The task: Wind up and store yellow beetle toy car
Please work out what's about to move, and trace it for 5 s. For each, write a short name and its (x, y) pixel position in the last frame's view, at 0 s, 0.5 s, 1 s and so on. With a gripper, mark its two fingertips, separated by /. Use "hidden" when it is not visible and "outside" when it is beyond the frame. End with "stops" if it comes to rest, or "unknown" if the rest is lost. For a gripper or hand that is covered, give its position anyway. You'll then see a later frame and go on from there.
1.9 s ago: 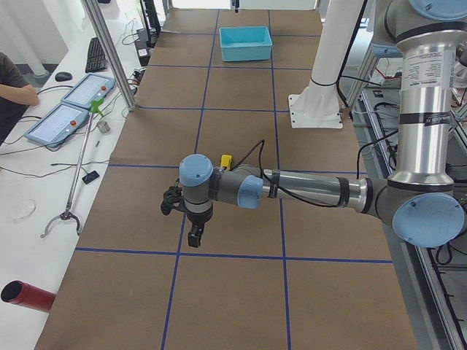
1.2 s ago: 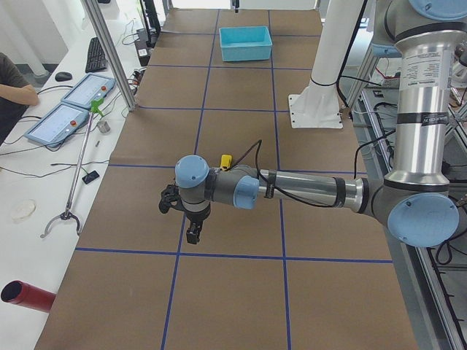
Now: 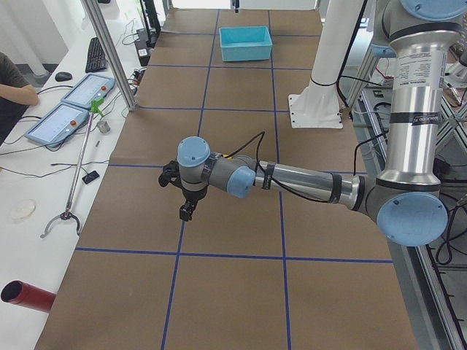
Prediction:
robot's left gripper: (189, 218)/(201, 198) (190, 192)/(207, 177) (212, 162)/(230, 152) (231, 155)/(249, 149) (228, 158)/(247, 158) (219, 163)/(238, 164) (213, 160)/(232, 161) (212, 162)/(230, 163) (216, 163)/(234, 164) (217, 165)/(234, 166) (219, 166)/(228, 166)

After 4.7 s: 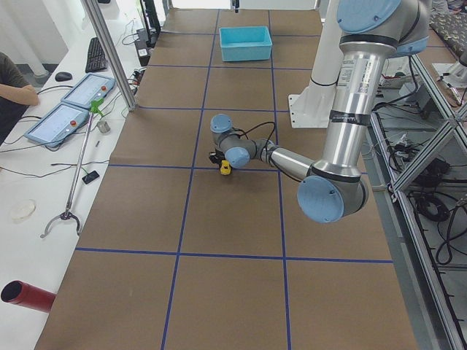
yellow beetle toy car: (225, 165) (221, 160) (219, 157) hidden hidden hidden hidden hidden hidden hidden hidden
robot's left gripper: (220, 166)/(232, 167) (216, 163)/(225, 163) (215, 154)/(224, 155) (222, 148)/(230, 148) (223, 148)/(231, 148) (222, 152)/(230, 152) (221, 152)/(230, 153) (221, 155)/(230, 156) (220, 158)/(229, 159) (219, 160)/(227, 161) (218, 163)/(227, 164)

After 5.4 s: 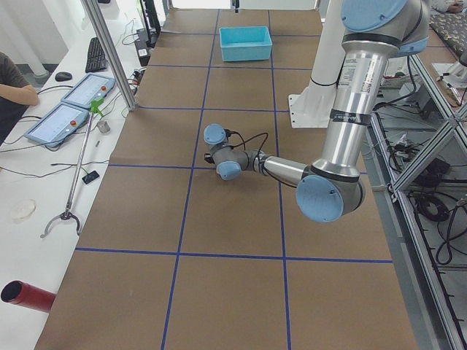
yellow beetle toy car: hidden hidden hidden (220, 174) hidden hidden (226, 115) stops
robot's left gripper: (217, 165)/(226, 166) (217, 169)/(226, 170) (217, 171)/(225, 172) (216, 173)/(225, 174) (213, 173)/(228, 174) (209, 173)/(227, 174) (203, 177)/(223, 177) (203, 185)/(224, 181) (191, 208)/(213, 198) (194, 233)/(208, 212) (205, 232)/(211, 207)
robot's right gripper: (239, 18)/(236, 12) (239, 18)/(236, 12) (239, 18)/(236, 12) (239, 18)/(236, 12) (239, 18)/(236, 12) (239, 18)/(236, 12) (239, 18)/(236, 12) (239, 18)/(236, 12) (239, 18)/(236, 12) (233, 17)/(230, 11) (224, 29)/(217, 23)

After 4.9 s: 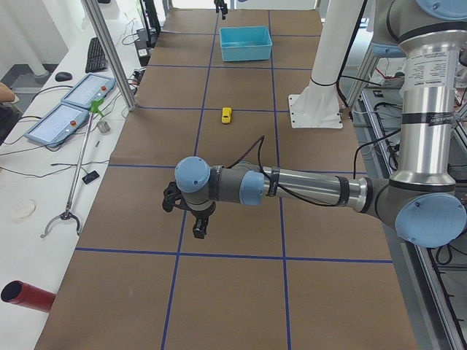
robot's right gripper: (226, 25)/(220, 19) (217, 35)/(209, 29) (217, 40)/(206, 35) (232, 60)/(219, 57) (238, 69)/(223, 69) (229, 77)/(214, 78) (226, 91)/(210, 92) (234, 101)/(218, 102) (240, 108)/(224, 109) (234, 108)/(218, 107) (238, 111)/(222, 110)

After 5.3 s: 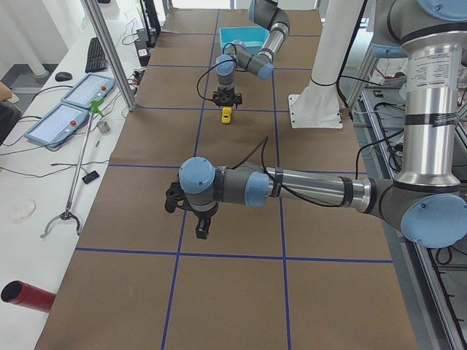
yellow beetle toy car: (226, 115) (226, 115) (226, 115) (226, 115) (217, 101) (207, 87) (207, 68) (209, 47) (218, 46) (227, 47) (234, 47)
robot's right gripper: (238, 111)/(222, 110) (237, 114)/(221, 112) (235, 117)/(222, 116) (233, 118)/(224, 117) (229, 112)/(220, 111) (215, 92)/(206, 91) (211, 71)/(203, 69) (218, 52)/(210, 50) (232, 41)/(226, 39) (239, 41)/(232, 40) (241, 42)/(230, 41)

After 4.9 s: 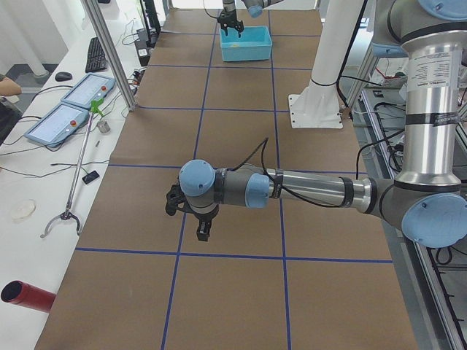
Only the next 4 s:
robot's right gripper: (241, 42)/(230, 41) (237, 34)/(226, 31) (235, 12)/(228, 8) (238, 5)/outside stops

